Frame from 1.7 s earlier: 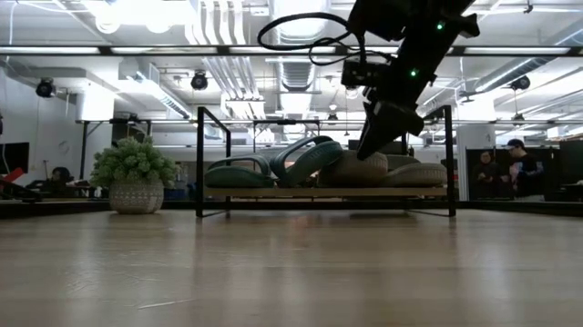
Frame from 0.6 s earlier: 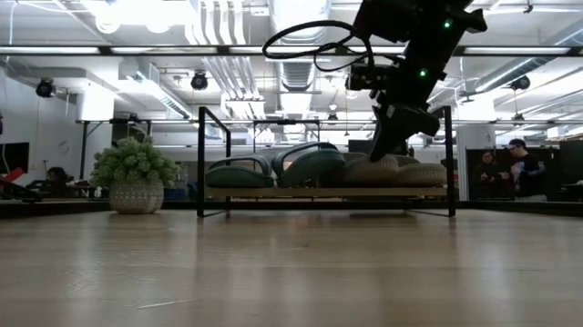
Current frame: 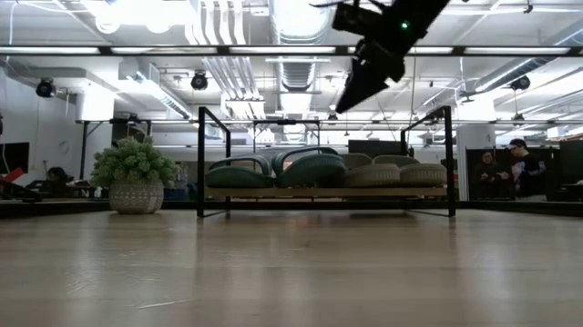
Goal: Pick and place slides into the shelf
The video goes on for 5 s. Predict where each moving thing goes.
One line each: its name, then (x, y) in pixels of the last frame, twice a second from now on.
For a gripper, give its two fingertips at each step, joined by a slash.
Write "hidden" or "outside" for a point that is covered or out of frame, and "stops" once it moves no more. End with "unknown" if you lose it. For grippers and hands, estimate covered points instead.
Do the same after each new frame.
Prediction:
green slide sandal: (310, 168) (309, 167) (308, 166) (307, 165) (300, 159) (298, 165) (300, 170) stops
robot's right gripper: (340, 113)/(341, 109) (317, 127)/(315, 117) (315, 145)/(313, 135) (313, 146)/(312, 139) (305, 131)/(305, 131) (304, 145)/(304, 144) (312, 154)/(314, 144) (295, 101)/(302, 97) outside outside outside

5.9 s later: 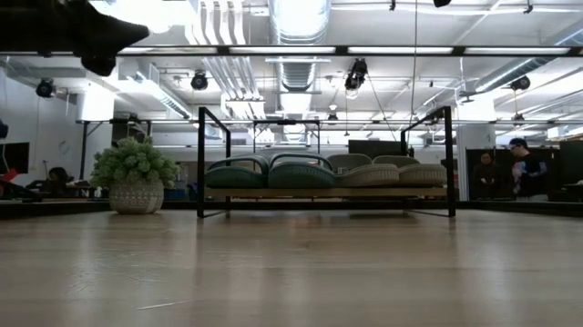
robot's left gripper: (152, 36)/(152, 36) (151, 91)/(151, 91) (148, 92)/(148, 92) (149, 97)/(149, 97) stops
robot's right gripper: outside outside outside outside outside (469, 26)/(469, 26) (484, 32)/(484, 32) (489, 54)/(489, 54) (474, 64)/(474, 64) stops

